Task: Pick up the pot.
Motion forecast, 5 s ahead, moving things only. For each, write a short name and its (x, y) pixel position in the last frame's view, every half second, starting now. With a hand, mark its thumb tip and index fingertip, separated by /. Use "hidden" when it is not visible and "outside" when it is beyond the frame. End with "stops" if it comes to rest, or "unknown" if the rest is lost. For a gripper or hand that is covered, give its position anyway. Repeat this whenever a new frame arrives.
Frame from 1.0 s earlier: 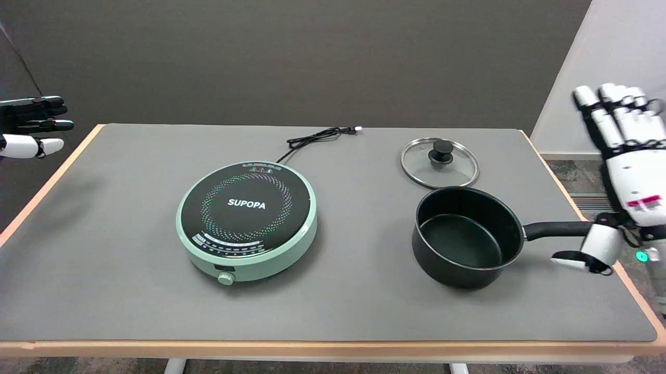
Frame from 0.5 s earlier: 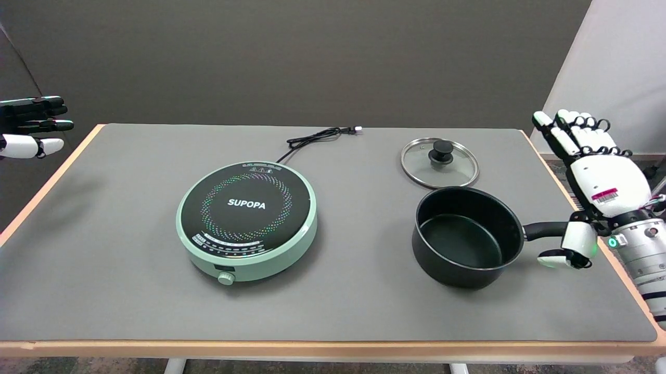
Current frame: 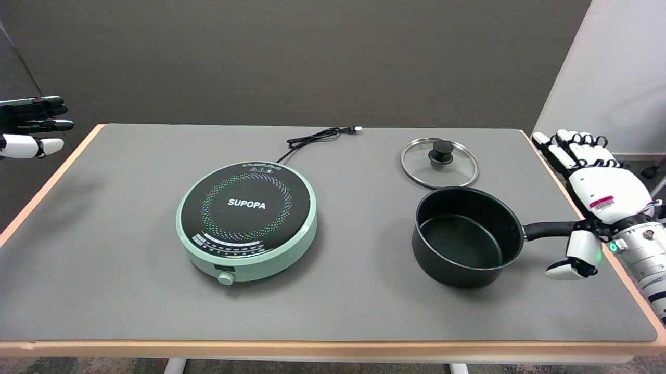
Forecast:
right robot hand: (547, 271)/(535, 136) (539, 277)/(528, 151) (535, 282)/(527, 159) (532, 275)/(526, 168) (529, 268)/(520, 179) (529, 266)/(523, 191) (531, 268)/(530, 204) (532, 270)/(535, 213) (532, 272)/(535, 217) (532, 274)/(535, 221) (533, 270)/(539, 225)

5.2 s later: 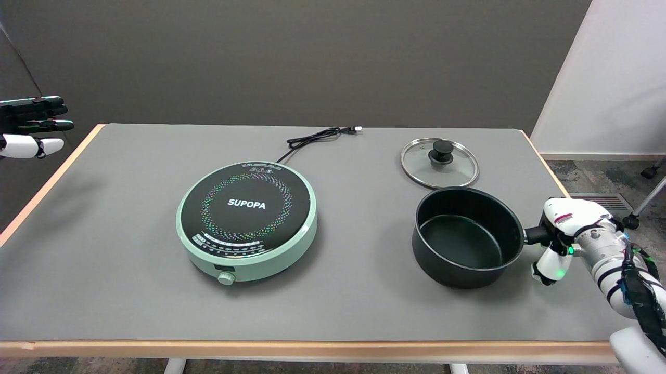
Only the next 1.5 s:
right robot hand: (534, 267)/(542, 226) (535, 269)/(542, 229) (533, 245)/(545, 229) (532, 241)/(546, 226)

